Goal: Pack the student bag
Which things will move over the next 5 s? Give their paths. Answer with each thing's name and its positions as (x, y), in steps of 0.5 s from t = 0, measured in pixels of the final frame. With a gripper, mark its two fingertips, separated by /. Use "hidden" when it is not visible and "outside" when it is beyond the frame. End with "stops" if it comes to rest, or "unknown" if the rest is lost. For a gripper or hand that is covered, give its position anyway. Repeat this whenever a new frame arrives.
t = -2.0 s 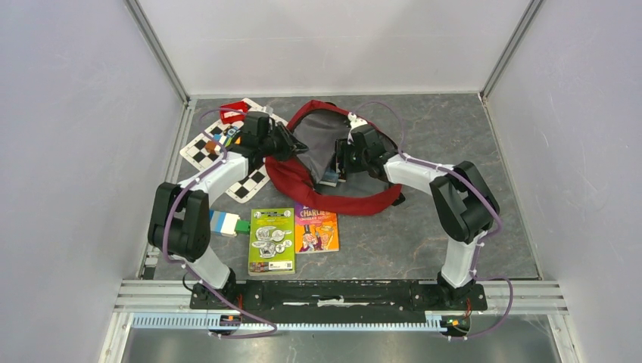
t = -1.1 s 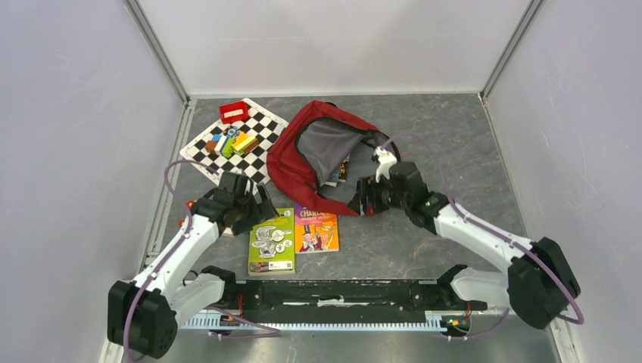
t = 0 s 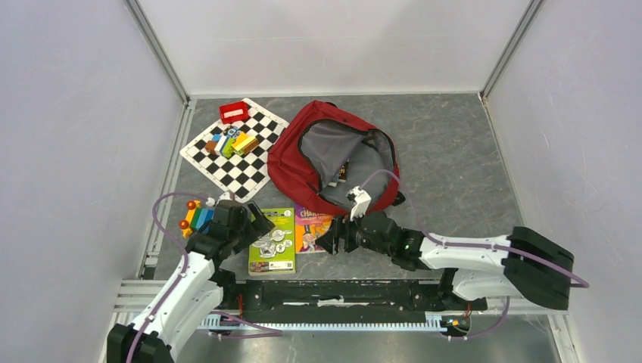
green book: (272, 241) (281, 239) (285, 238) (287, 236) (283, 216) (288, 208) (293, 203) (352, 160) (367, 161) (378, 165) (380, 168)
orange and purple Roald Dahl book: (316, 223) (324, 223) (328, 223) stops
robot's left gripper: (252, 240)/(273, 226) (264, 240)/(278, 230) (268, 236)/(273, 232) (272, 226)/(272, 226) (267, 208)/(267, 208) (270, 200)/(270, 200) (264, 200)/(275, 195) (270, 176)/(290, 167) (300, 143)/(319, 132) (317, 145)/(317, 145) (322, 120)/(322, 120)
robot's right gripper: (316, 241)/(332, 233) (294, 256)/(309, 249) (291, 257)/(306, 250) (296, 254)/(313, 246) (306, 230)/(322, 224) (291, 226)/(301, 218) (296, 216)/(299, 214) (353, 171)/(357, 170) (388, 159)/(392, 161) (381, 170)/(384, 173) (378, 180)/(382, 184)

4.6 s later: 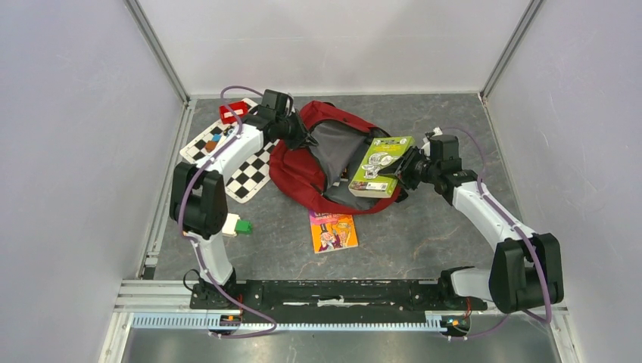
green book: (381, 166) (380, 168) (365, 147) (359, 148) (355, 156) (349, 152) (342, 142) (333, 145) (328, 158) stops
robot's left gripper: (317, 144)/(317, 144) (323, 116)/(323, 116) (325, 114)/(325, 114) (325, 110)/(325, 110) (323, 103)/(323, 103) (322, 103)/(322, 103) (319, 110)/(319, 110) (321, 109)/(321, 109) (299, 120)/(299, 120) (294, 134)/(294, 134) (286, 142)/(286, 142)
robot's right gripper: (380, 173)/(383, 177) (377, 179)/(380, 183) (363, 145)/(366, 149) (361, 158)/(364, 162) (352, 165)/(355, 168) (345, 161)/(348, 165) (338, 150)/(341, 153) (320, 153)/(324, 156) (317, 150)/(332, 154) (326, 150)/(331, 150) (318, 149)/(325, 148)

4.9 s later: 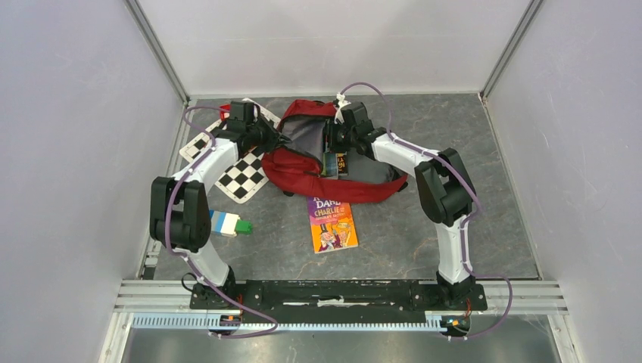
orange and purple Roald Dahl book: (332, 222) (332, 222) (332, 222) (332, 222) (332, 222) (334, 225) (337, 229) (339, 233) (333, 213) (326, 191) (324, 179)
robot's left gripper: (290, 141)/(290, 141) (282, 147)/(291, 140) (261, 152)/(282, 141) (283, 225)/(306, 218) (304, 227)/(322, 220) (310, 232)/(320, 228) (311, 235)/(319, 231) (294, 236)/(311, 227) (292, 217)/(308, 207) (301, 205)/(317, 197) (314, 193)/(315, 193)
robot's right gripper: (318, 149)/(323, 149) (328, 147)/(348, 140) (355, 188)/(375, 181) (360, 226)/(375, 224) (351, 232)/(364, 232) (339, 238)/(351, 238) (342, 240)/(345, 240) (353, 247)/(353, 247) (348, 226)/(348, 226) (342, 207)/(342, 207) (337, 206)/(347, 201)

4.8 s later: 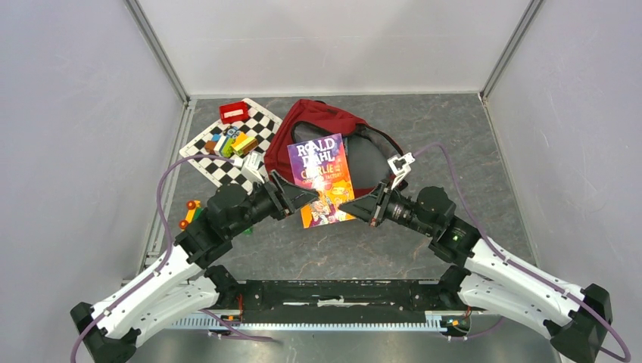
orange and purple Roald Dahl book: (322, 180) (326, 178) (330, 175) (327, 170) (329, 165) (361, 148) (384, 154) (371, 154) (359, 154) (346, 147) (337, 145)
robot's left gripper: (309, 196)/(318, 192) (312, 194)/(313, 193) (320, 188)/(321, 188) (316, 183)/(317, 183) (316, 180)/(317, 180) (301, 154)/(323, 146) (292, 145)/(316, 134) (308, 145)/(308, 145) (308, 129)/(308, 129) (313, 126)/(313, 126) (313, 124)/(313, 124)
robot's right gripper: (341, 205)/(341, 205) (342, 197)/(356, 191) (334, 202)/(337, 191) (338, 199)/(338, 194) (342, 193)/(342, 192) (379, 164)/(380, 164) (382, 173)/(383, 174) (374, 175)/(374, 176) (362, 169)/(362, 170) (351, 162)/(352, 163) (335, 161)/(336, 161)

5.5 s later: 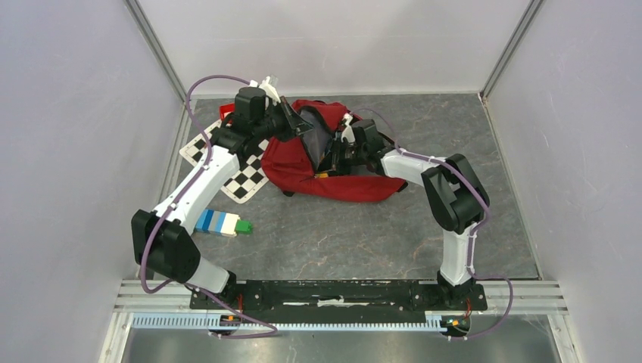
robot's left gripper: (313, 127)/(313, 127) (311, 131)/(311, 131) (310, 132)/(310, 132) (308, 137)/(308, 137) (318, 146)/(318, 146) (366, 171)/(369, 171) (348, 169)/(372, 177) (272, 178)/(295, 167) (270, 186)/(290, 170) (274, 187)/(292, 169) (280, 189)/(296, 172)
robot's right gripper: (317, 172)/(318, 172) (342, 166)/(355, 172) (338, 133)/(347, 143) (324, 124)/(331, 137) (336, 116)/(338, 118) (375, 117)/(378, 118) (401, 125)/(420, 126) (327, 165)/(340, 152) (300, 191)/(307, 176) (310, 187)/(310, 187) (321, 191)/(321, 191)

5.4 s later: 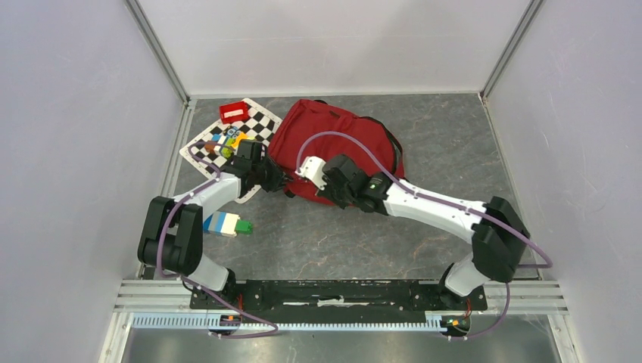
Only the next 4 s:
robot's left gripper: (291, 182)/(293, 180) (288, 182)/(288, 182) (269, 179)/(292, 170) (331, 170)/(354, 183) (353, 179)/(368, 193) (358, 191)/(358, 191) (342, 200)/(342, 200) (331, 191)/(352, 208) (365, 186)/(382, 197)
robot's right gripper: (333, 193)/(333, 193) (377, 182)/(377, 182) (380, 174)/(380, 174) (378, 171)/(378, 171) (381, 172)/(381, 172) (397, 172)/(397, 172) (393, 169)/(393, 169) (390, 166)/(390, 166) (388, 170)/(388, 170)

